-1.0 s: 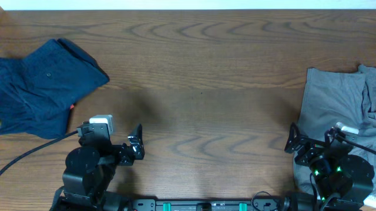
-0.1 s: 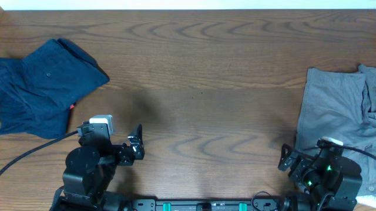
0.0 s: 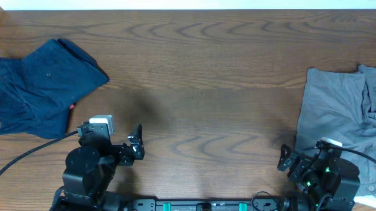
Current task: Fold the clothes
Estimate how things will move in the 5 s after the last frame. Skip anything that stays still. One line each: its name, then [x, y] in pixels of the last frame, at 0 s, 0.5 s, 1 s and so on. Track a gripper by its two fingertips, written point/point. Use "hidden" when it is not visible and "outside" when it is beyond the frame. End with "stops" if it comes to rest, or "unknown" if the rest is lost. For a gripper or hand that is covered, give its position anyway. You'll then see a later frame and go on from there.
robot's left gripper: [108, 125]/[141, 125] [108, 125]/[141, 125] [108, 125]/[141, 125] [108, 125]/[141, 125] [108, 125]/[141, 125] [108, 125]/[141, 125] [105, 133]/[138, 132] [95, 136]/[125, 130] [98, 120]/[130, 118] [102, 119]/[134, 120] [102, 119]/[134, 120]
robot's right gripper: [284, 145]/[314, 155] [275, 151]/[303, 160] [282, 127]/[315, 129] [276, 118]/[310, 116] stops

